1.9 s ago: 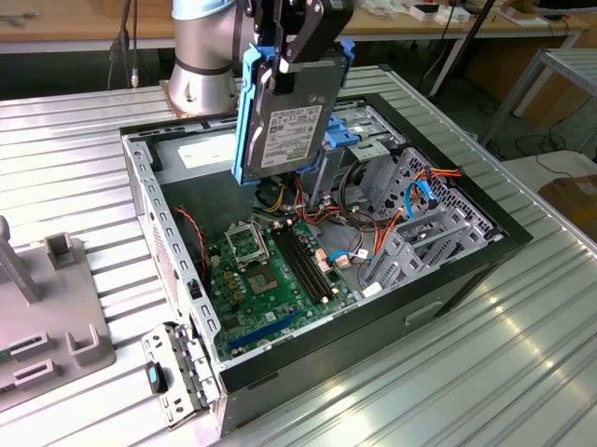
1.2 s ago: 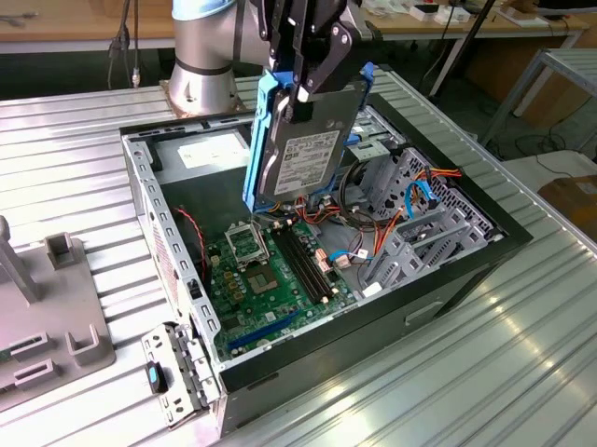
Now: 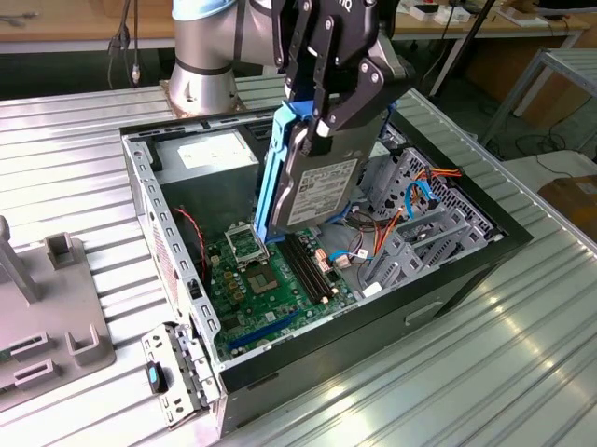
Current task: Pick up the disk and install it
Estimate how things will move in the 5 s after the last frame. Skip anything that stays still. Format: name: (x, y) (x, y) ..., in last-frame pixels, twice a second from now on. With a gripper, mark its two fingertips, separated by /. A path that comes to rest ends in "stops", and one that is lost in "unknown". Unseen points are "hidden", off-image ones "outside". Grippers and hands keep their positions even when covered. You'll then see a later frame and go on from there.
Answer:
hard drive in blue caddy: (322, 170) (337, 166) (360, 160) (387, 155) (402, 157) (411, 165) (422, 172) (436, 173) (449, 173) (461, 172) (465, 173)
gripper: (301, 130)/(317, 150) (315, 127)/(332, 146) (348, 121)/(365, 140) (380, 115)/(398, 133) (401, 119)/(419, 136) (411, 128)/(430, 146) (421, 136)/(441, 154) (440, 136)/(460, 153) (460, 133)/(479, 150) (478, 131)/(497, 148) (476, 135)/(495, 151)

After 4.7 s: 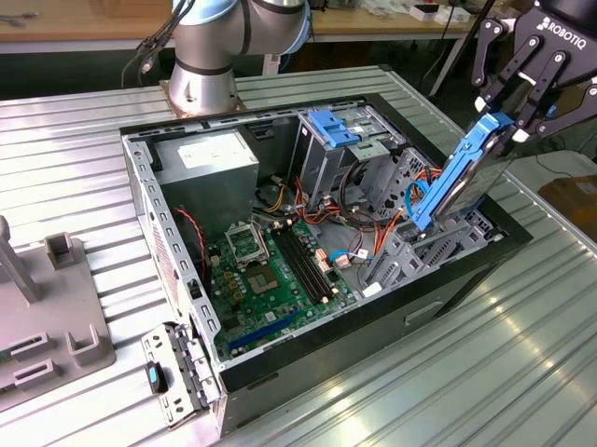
hard drive in blue caddy: (466, 172) (464, 174) (461, 175) (459, 175) (457, 176) (455, 176) (454, 177) (453, 179) (452, 181) stops
gripper: (477, 133)/(496, 150) (475, 136)/(495, 152) (471, 136)/(490, 152) (466, 136)/(484, 152) (463, 139)/(481, 155) (462, 139)/(480, 155) (463, 140)/(481, 157) (464, 142)/(483, 159) (462, 144)/(481, 161) stops

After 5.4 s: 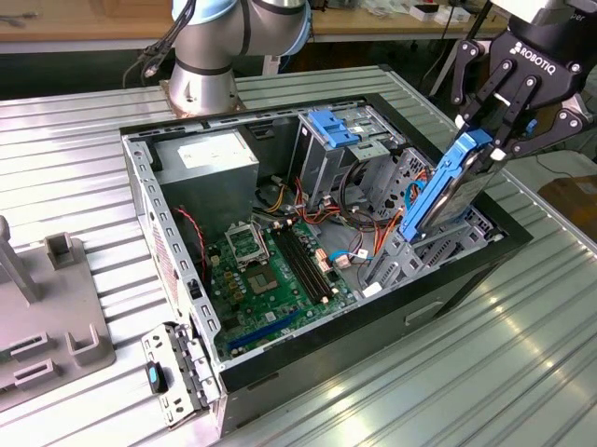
hard drive in blue caddy: (451, 185) (450, 186) (448, 189) (447, 191) (445, 194) (437, 205) (430, 217) (426, 223) (421, 230) (418, 235) (406, 253)
gripper: (459, 149)/(478, 166) (458, 151)/(476, 168) (457, 153)/(475, 169) (455, 156)/(473, 173) (453, 159)/(471, 175) (446, 171)/(463, 187) (438, 189)/(454, 205) (435, 195)/(450, 212) (433, 193)/(453, 214) stops

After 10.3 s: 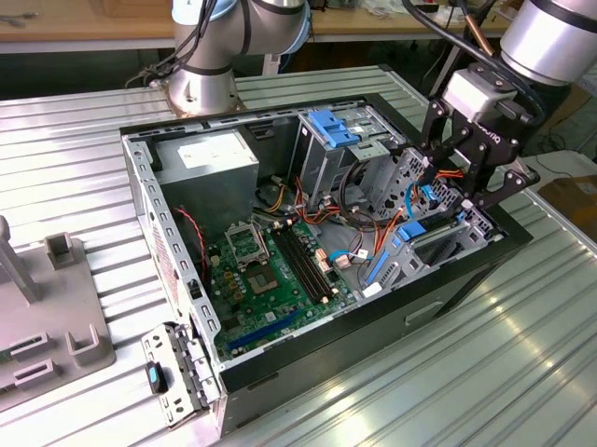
gripper: (430, 184)/(456, 210) (437, 182)/(463, 207) (437, 181)/(463, 207) (437, 181)/(463, 206) (437, 180)/(463, 206) (437, 179)/(466, 203) (438, 178)/(468, 200) (438, 177)/(468, 200) stops

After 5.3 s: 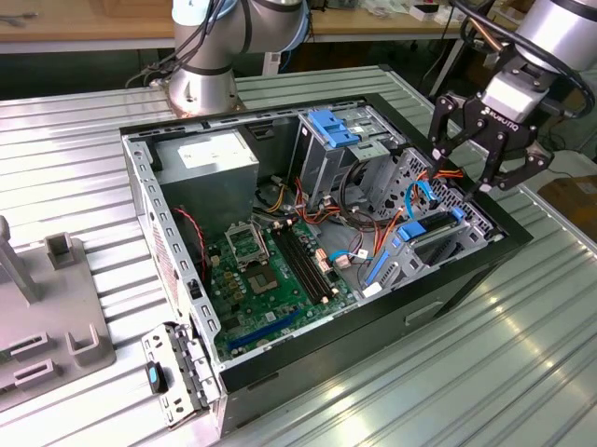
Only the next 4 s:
gripper: (439, 173)/(470, 194) (440, 171)/(471, 191) (440, 168)/(471, 187) (442, 165)/(473, 184) (443, 165)/(474, 184) (446, 164)/(477, 183) (451, 163)/(482, 181) (450, 165)/(483, 181) (450, 169)/(482, 182)

